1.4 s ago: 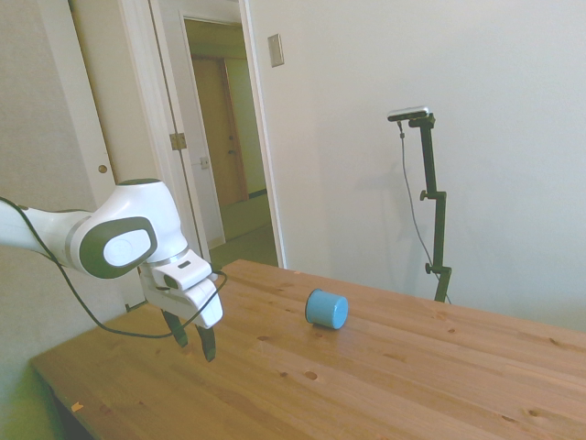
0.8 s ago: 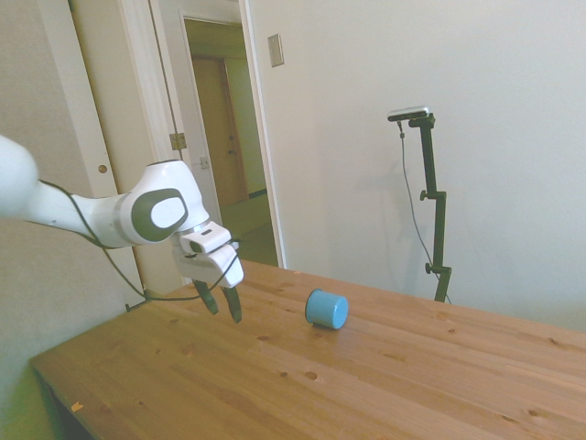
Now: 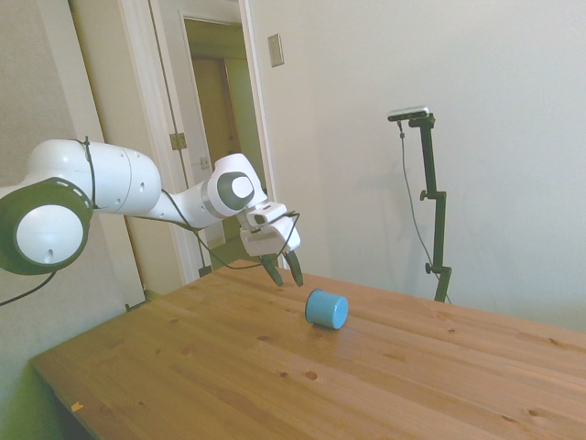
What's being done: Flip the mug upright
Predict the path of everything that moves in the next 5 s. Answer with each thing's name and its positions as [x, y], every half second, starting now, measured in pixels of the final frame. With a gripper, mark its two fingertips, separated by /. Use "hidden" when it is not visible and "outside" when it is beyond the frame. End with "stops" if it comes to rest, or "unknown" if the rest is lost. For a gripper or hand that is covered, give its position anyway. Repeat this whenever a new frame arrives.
blue mug: [327, 309] [327, 309] [327, 309] [327, 309] [327, 309] [327, 309] [327, 309] [331, 308] [334, 305] [325, 302] [309, 299]
gripper: [299, 283]/[281, 283] [317, 284]/[299, 290] [322, 287]/[307, 297] [322, 289]/[311, 301] [328, 292]/[318, 304] [336, 293]/[326, 304] [336, 294]/[326, 304] [334, 299]/[330, 304] [332, 302]/[330, 304] [322, 295]/[322, 295] [309, 280]/[309, 280]

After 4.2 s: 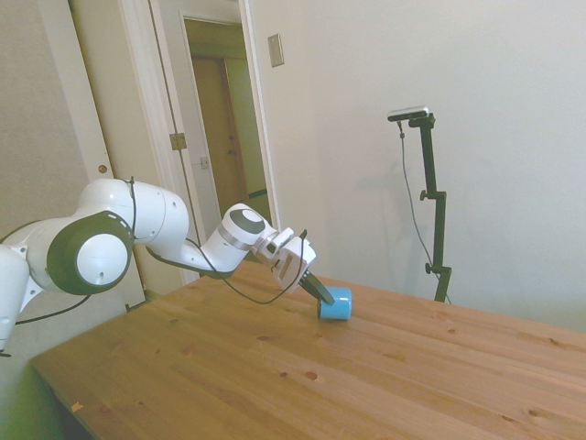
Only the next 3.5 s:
blue mug: [334, 303] [318, 301] [303, 298] [291, 297] [295, 305] [299, 312] stops
gripper: [330, 301]/[330, 302] [318, 289]/[318, 289] [305, 279]/[305, 279] [308, 305]/[308, 305] [310, 313]/[310, 313] [307, 315]/[307, 315] stops

